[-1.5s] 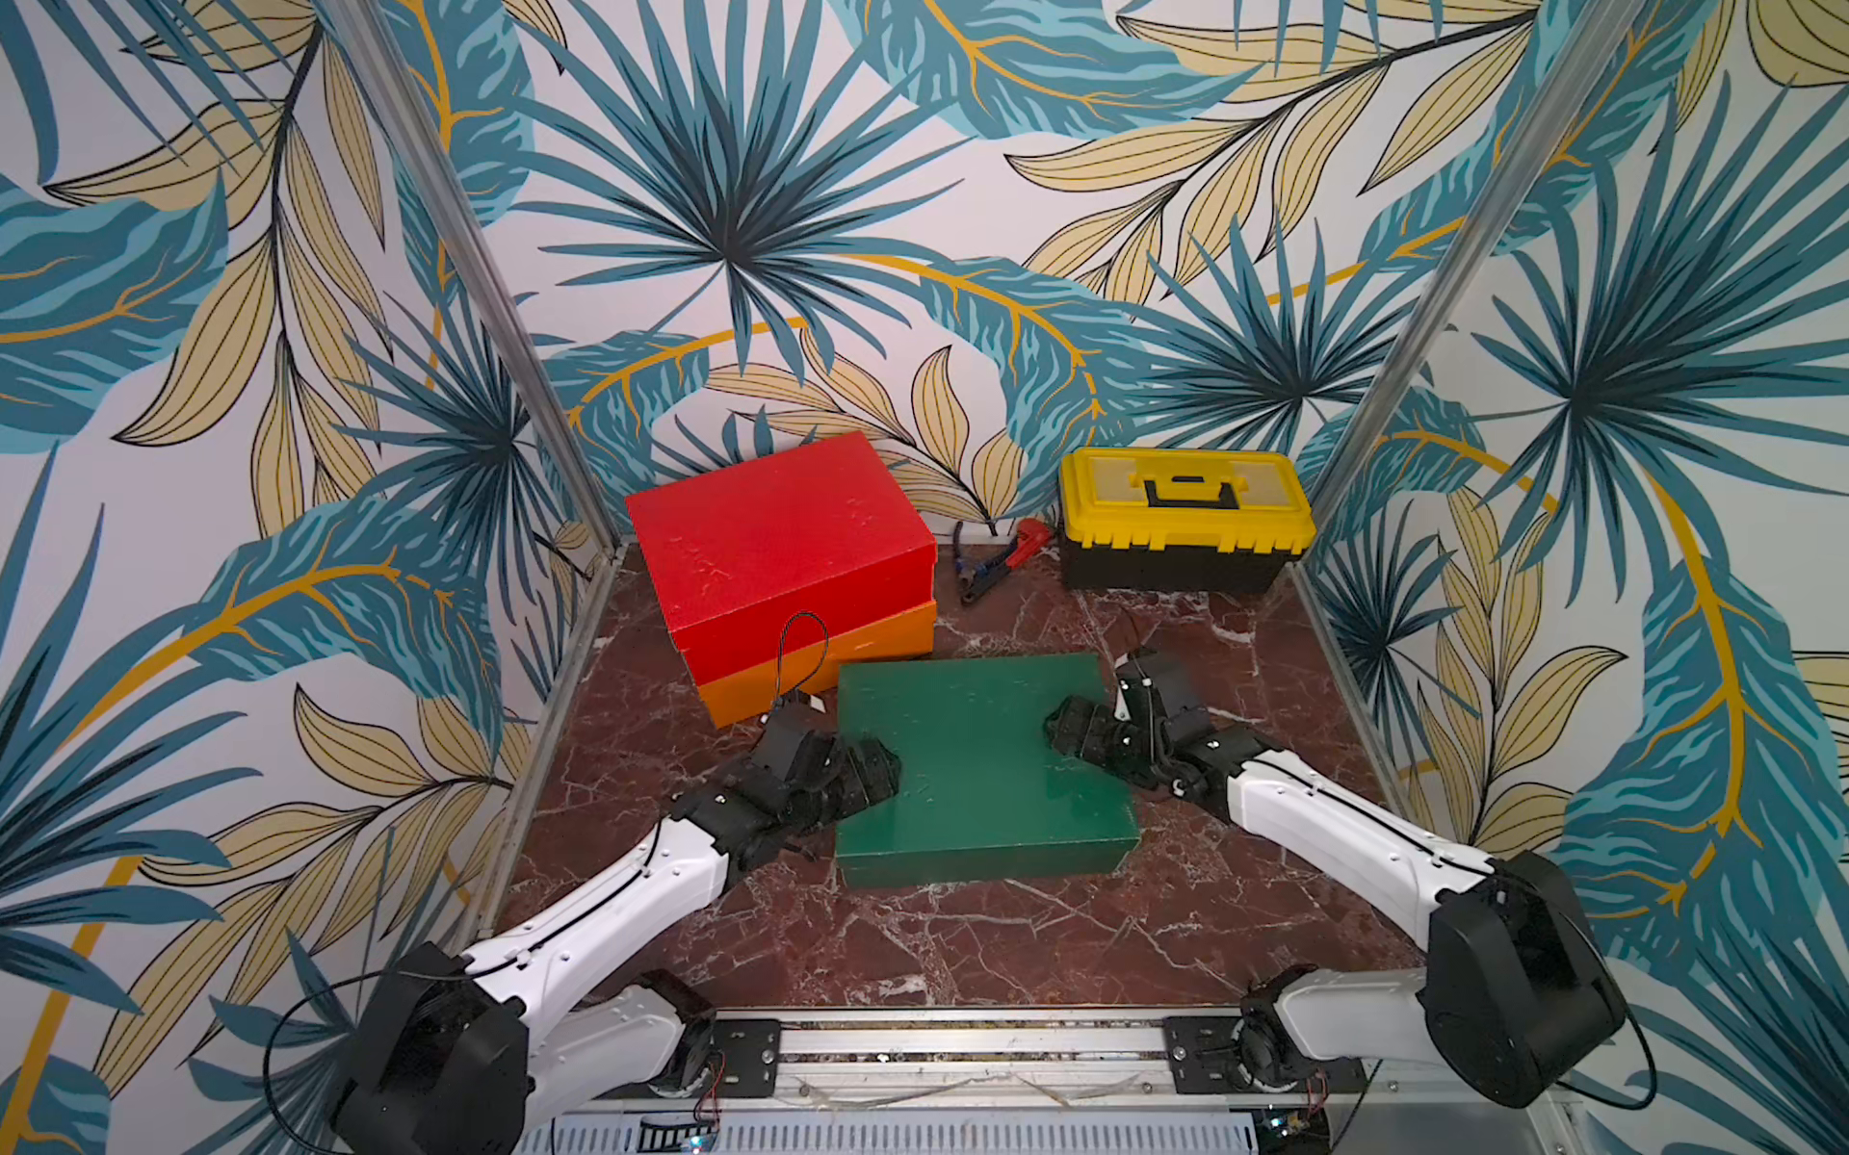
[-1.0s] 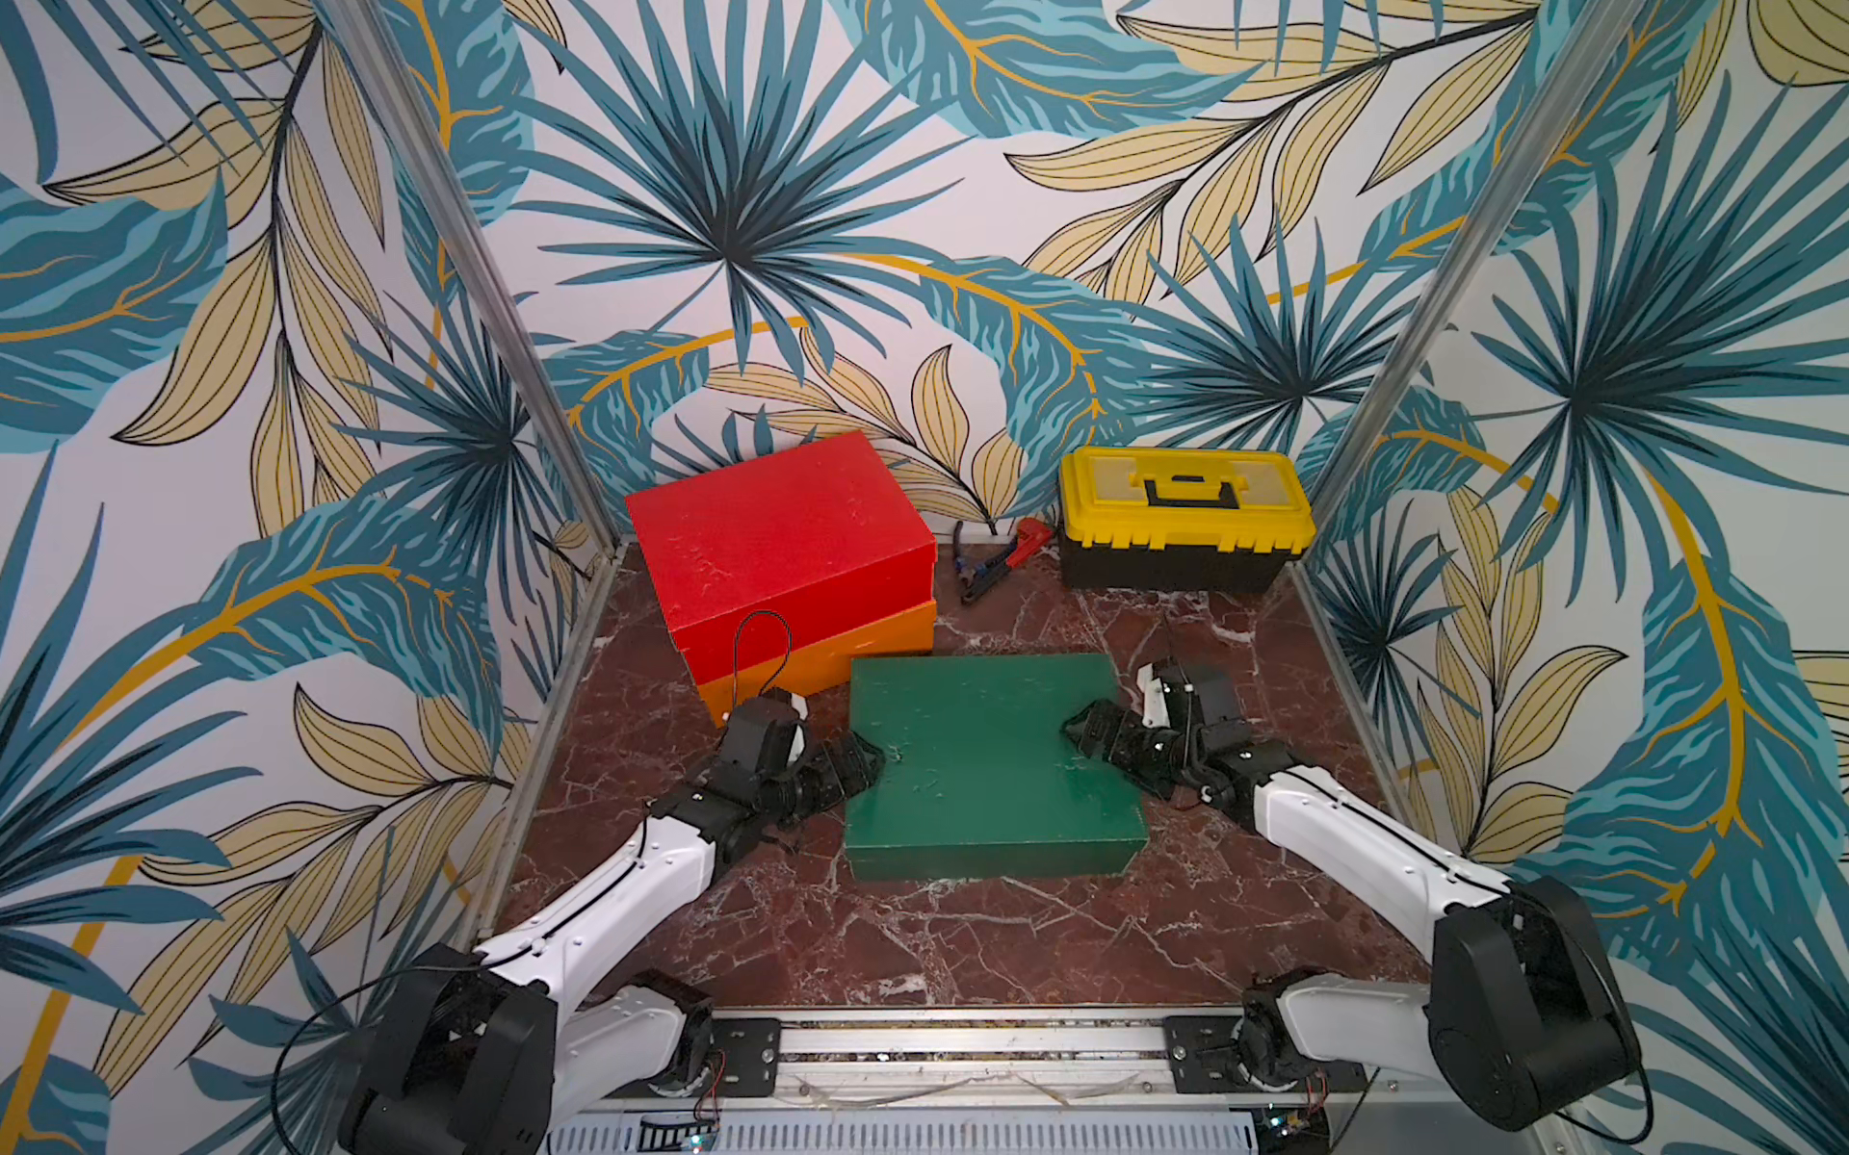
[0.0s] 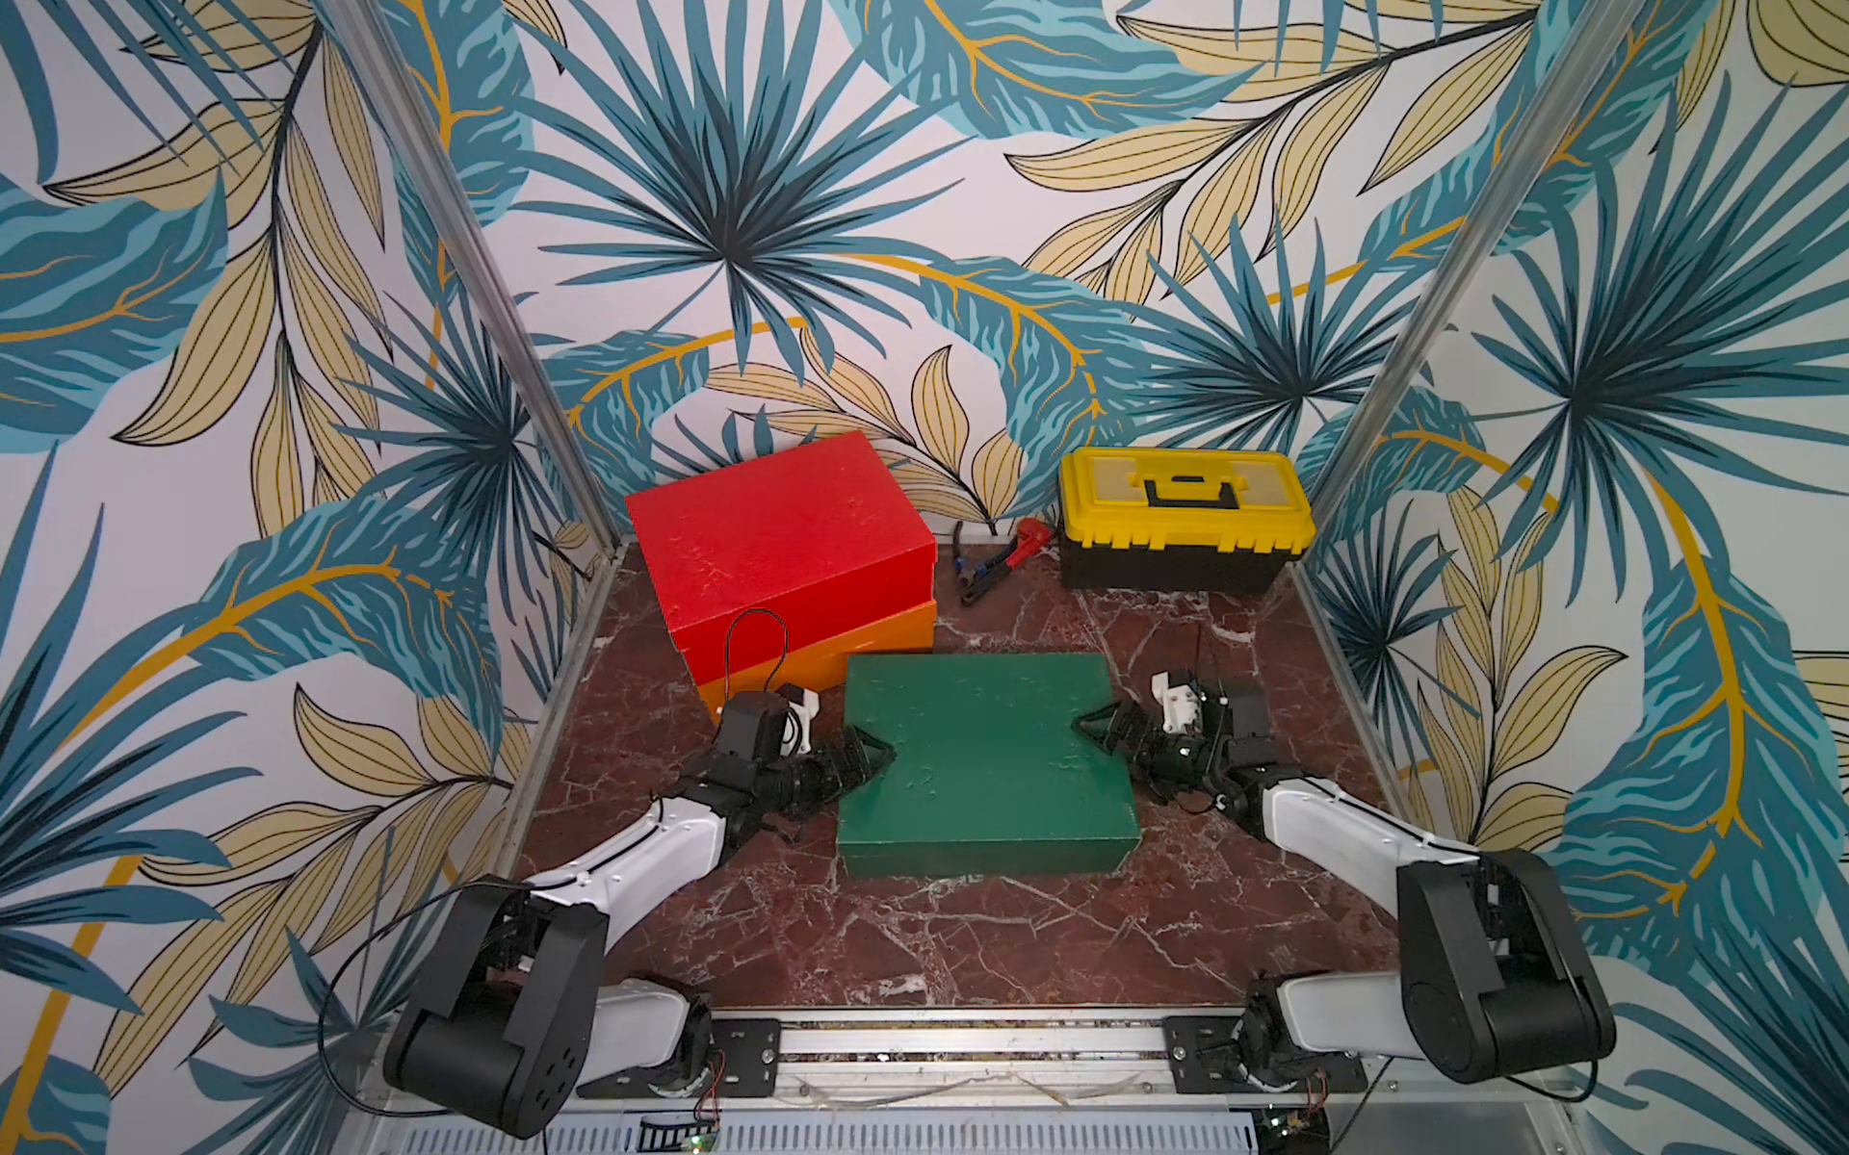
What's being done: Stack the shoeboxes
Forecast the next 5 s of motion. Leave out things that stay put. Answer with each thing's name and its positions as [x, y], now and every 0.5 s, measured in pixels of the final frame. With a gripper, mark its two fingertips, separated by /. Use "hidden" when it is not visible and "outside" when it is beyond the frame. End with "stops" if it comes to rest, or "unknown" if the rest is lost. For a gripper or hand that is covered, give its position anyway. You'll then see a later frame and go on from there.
green shoebox: [985, 762] [976, 762] [967, 762] [960, 758] [956, 746] [952, 735] [926, 699] [886, 647] [835, 592] [811, 565] [811, 549]
robot's left gripper: [846, 783]/[891, 753] [848, 775]/[887, 748] [838, 769]/[876, 743] [835, 780]/[876, 753] [824, 769]/[870, 743] [809, 740]/[862, 714] [796, 714]/[853, 687] [746, 684]/[810, 652] [702, 642]/[769, 601] [686, 613]/[747, 568] [682, 593]/[736, 545]
robot's right gripper: [1077, 726]/[1112, 764] [1072, 724]/[1100, 754] [1056, 719]/[1087, 748] [1045, 737]/[1083, 766] [1043, 732]/[1086, 759] [1043, 708]/[1089, 735] [1039, 675]/[1089, 700] [981, 592]/[1032, 615] [918, 495]/[967, 515] [879, 453]/[929, 478] [870, 407]/[917, 434]

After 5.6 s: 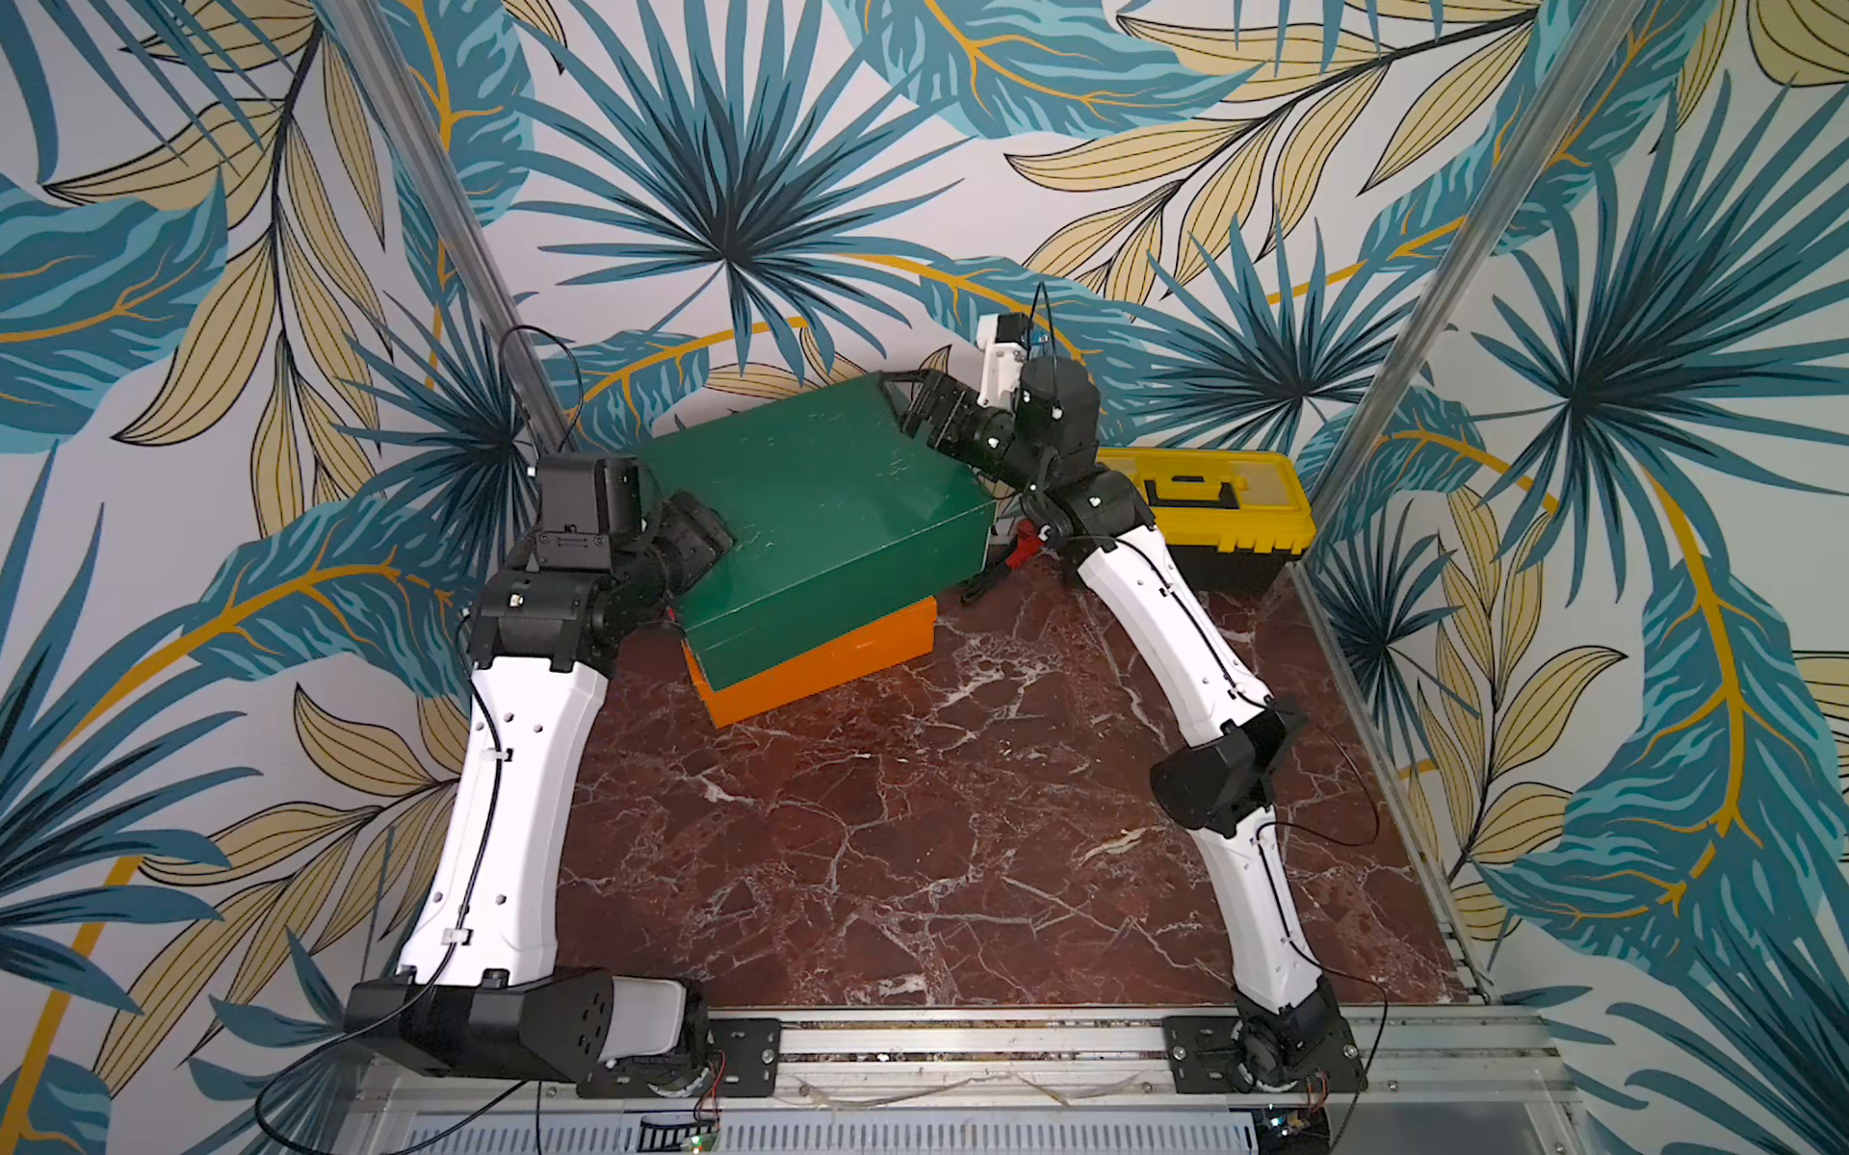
green shoebox: [815, 528] [800, 526] [792, 520] [821, 505] [826, 502] [841, 511] [841, 511] [839, 510] [809, 497] [788, 485] [786, 485]
robot's left gripper: [678, 571]/[729, 520] [666, 564]/[713, 512] [657, 550]/[703, 500] [685, 517]/[723, 469] [666, 513]/[702, 462] [670, 518]/[703, 469] [665, 517]/[698, 469] [666, 517]/[699, 469] [646, 521]/[680, 469] [584, 536]/[621, 475] [581, 572]/[614, 509]
robot's right gripper: [874, 382]/[921, 406] [865, 381]/[909, 406] [862, 387]/[904, 412] [864, 393]/[898, 418] [859, 397]/[892, 422] [879, 398]/[918, 424] [977, 430]/[1028, 457] [1009, 521]/[1049, 546] [932, 512]/[967, 534] [872, 508]/[910, 527] [982, 507]/[1016, 524]

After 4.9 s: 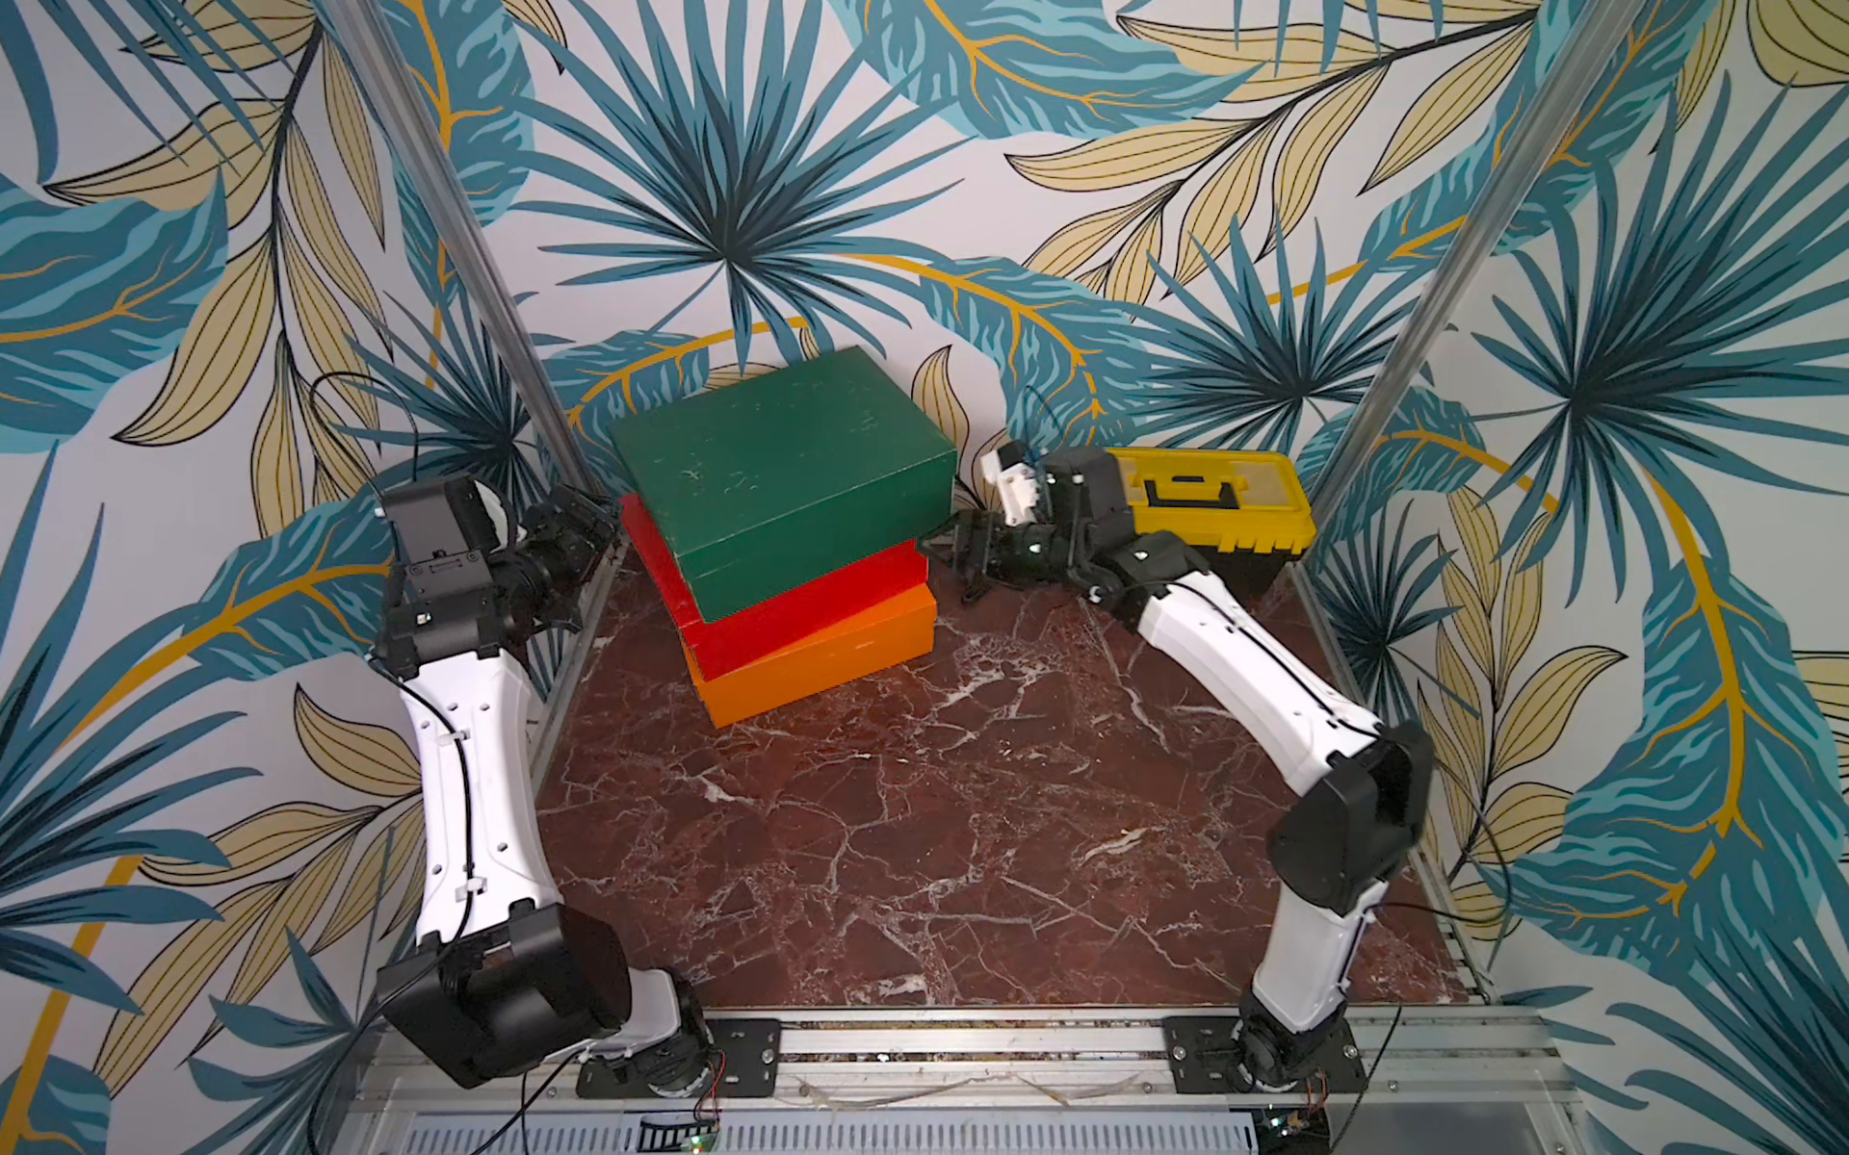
robot's left gripper: [579, 567]/[611, 503] [549, 613]/[571, 543] [562, 628]/[570, 561] [620, 607]/[633, 545] [627, 605]/[642, 543] [608, 623]/[616, 560] [612, 634]/[616, 571] [648, 641]/[655, 580] [639, 644]/[649, 582] [642, 647]/[651, 585] [649, 656]/[659, 594]
robot's right gripper: [919, 541]/[958, 554] [1009, 448]/[1035, 470] [967, 465]/[987, 491] [909, 456]/[929, 481] [922, 461]/[943, 485] [938, 488]/[950, 506] [940, 485]/[947, 497] [916, 527]/[923, 539] stops

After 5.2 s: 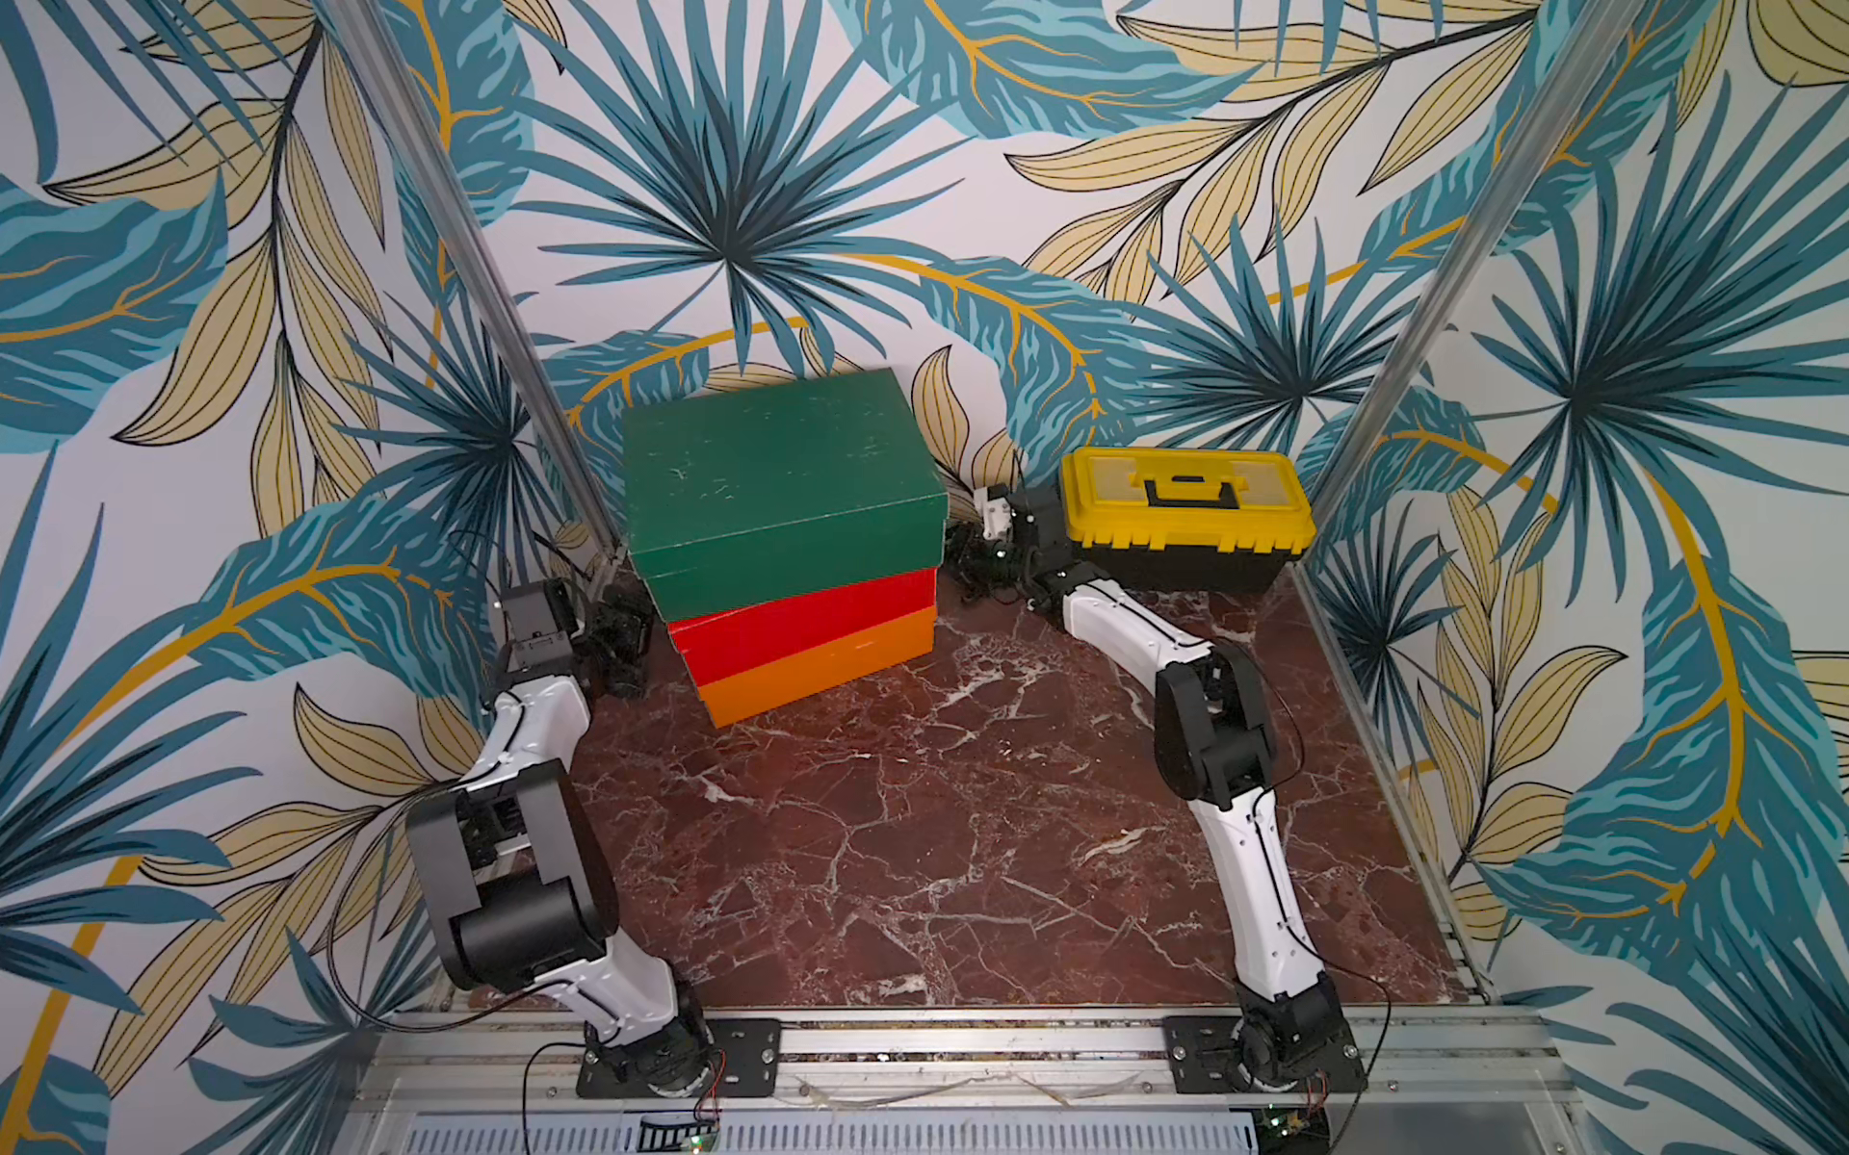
robot's left gripper: [650, 657]/[659, 596] [606, 640]/[610, 576] [589, 646]/[591, 581] [586, 632]/[589, 566] [590, 614]/[596, 549] [615, 596]/[624, 533] [622, 570]/[636, 508] [643, 559]/[663, 500] [637, 539]/[665, 483] [649, 554]/[680, 498] [645, 557]/[677, 502]
robot's right gripper: [917, 544]/[926, 555] [990, 513]/[998, 526] [978, 549]/[987, 559] [915, 531]/[925, 538] [907, 519]/[918, 527] [1009, 470]/[1019, 482] [944, 478]/[956, 495] [923, 470]/[935, 487] stops

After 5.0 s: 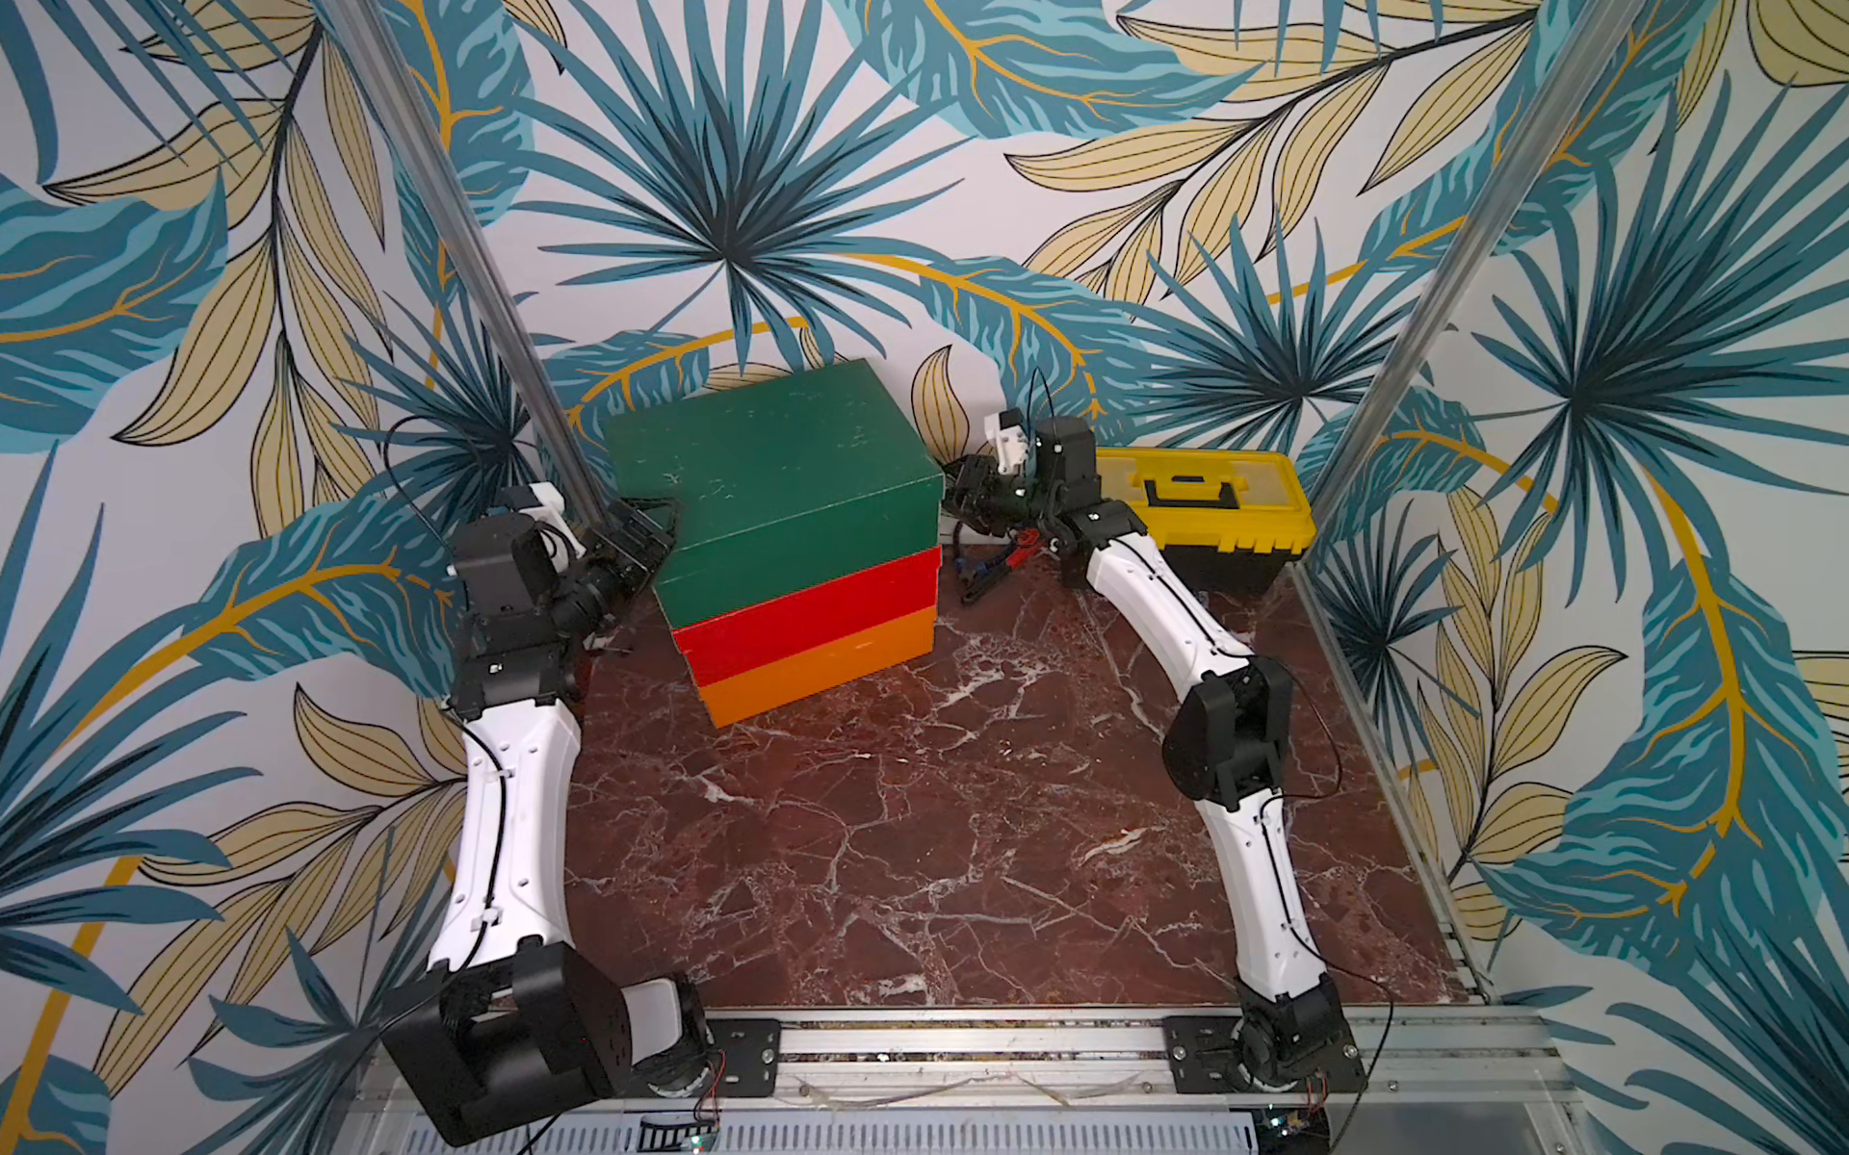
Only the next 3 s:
robot's left gripper: [645, 557]/[677, 502] [643, 563]/[676, 509] [567, 597]/[609, 537] [581, 756]/[642, 707] [630, 769]/[697, 737] [640, 718]/[713, 699] [664, 710]/[736, 702]
robot's right gripper: [920, 478]/[935, 495] [924, 483]/[943, 502] [1054, 489]/[1083, 515] [1203, 692]/[1280, 716] [1195, 707]/[1271, 725] [1202, 686]/[1276, 705] [1200, 686]/[1272, 705]

